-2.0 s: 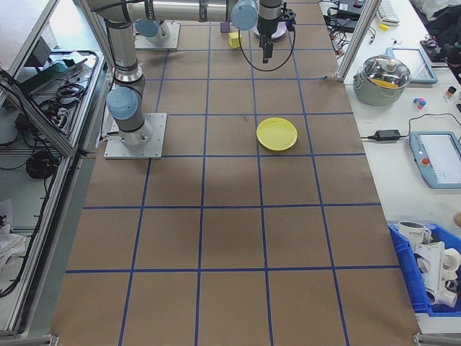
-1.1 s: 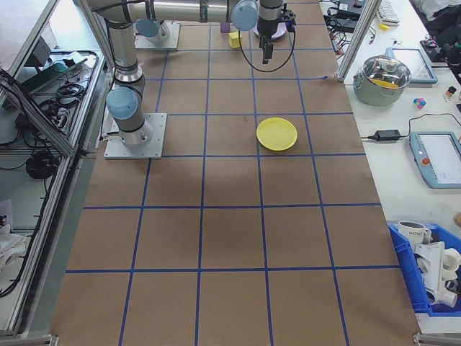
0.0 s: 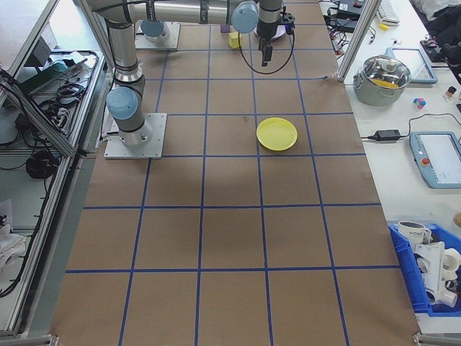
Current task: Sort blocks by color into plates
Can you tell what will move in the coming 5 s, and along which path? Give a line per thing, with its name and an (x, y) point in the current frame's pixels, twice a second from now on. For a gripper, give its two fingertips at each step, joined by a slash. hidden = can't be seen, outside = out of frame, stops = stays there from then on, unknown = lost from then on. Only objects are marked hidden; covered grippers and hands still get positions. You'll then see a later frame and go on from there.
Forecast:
robot's left gripper: outside outside (229, 2)/(229, 11) (225, 10)/(224, 18) (225, 18)/(226, 26) (225, 21)/(225, 26) (226, 24)/(226, 26) (226, 22)/(226, 23) (247, 5)/(247, 6) (268, 13)/(268, 17) (271, 15)/(271, 23)

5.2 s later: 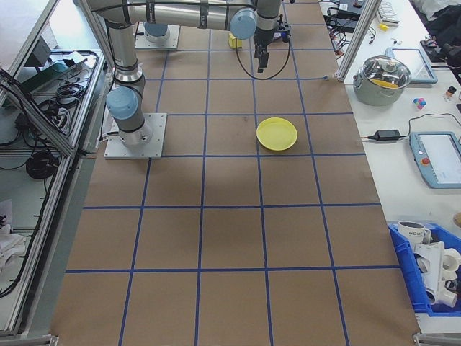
yellow block: (235, 40) (235, 40) (235, 40) (235, 40) (235, 40) (235, 40) (235, 40) (236, 41) (237, 41) (241, 54) (243, 67)
robot's left gripper: (271, 15)/(271, 23) (272, 10)/(273, 18) (262, 8)/(268, 17) (245, 22)/(253, 30) (241, 28)/(247, 37) (237, 31)/(243, 39) (234, 36)/(240, 44) (234, 43)/(235, 45) (236, 43)/(236, 43) (241, 53)/(241, 53) (242, 75)/(242, 75)

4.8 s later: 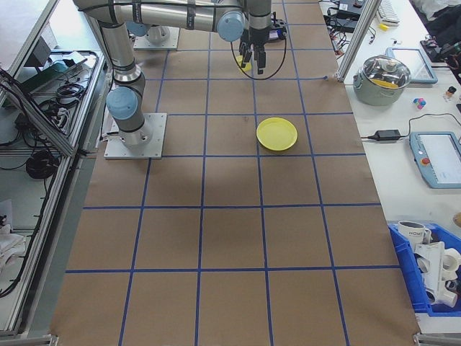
yellow block: (244, 63) (242, 73) (239, 83) stops
robot's left gripper: (242, 66)/(242, 66) (239, 80)/(240, 84) (237, 80)/(237, 90) (242, 70)/(242, 80) (249, 29)/(248, 39) outside outside outside outside outside outside
robot's right gripper: (257, 60)/(260, 73) (262, 70)/(266, 83) (262, 71)/(266, 84) (263, 71)/(267, 85) (262, 71)/(266, 84) (256, 68)/(257, 83) (245, 66)/(243, 80) (239, 73)/(237, 85) (241, 76)/(239, 88) (239, 79)/(238, 90) (238, 89)/(238, 89)

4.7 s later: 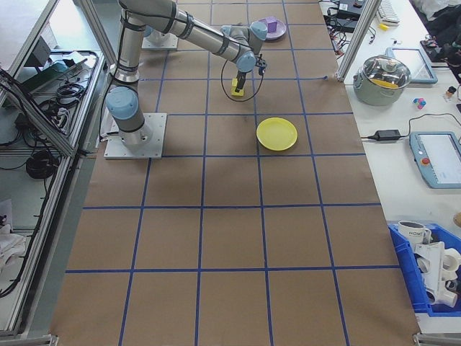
yellow block: (238, 87) (241, 83) (252, 85) (270, 92) (276, 107) (278, 124) (281, 130) (283, 134) stops
robot's right gripper: (238, 85)/(237, 90) (239, 89)/(239, 89) (251, 76)/(251, 76) (272, 89)/(272, 89) (280, 113)/(280, 113) (277, 114)/(280, 127) (282, 111)/(285, 124) (284, 93)/(288, 106) (268, 65)/(268, 80) (251, 48)/(250, 62) (248, 47)/(248, 62)

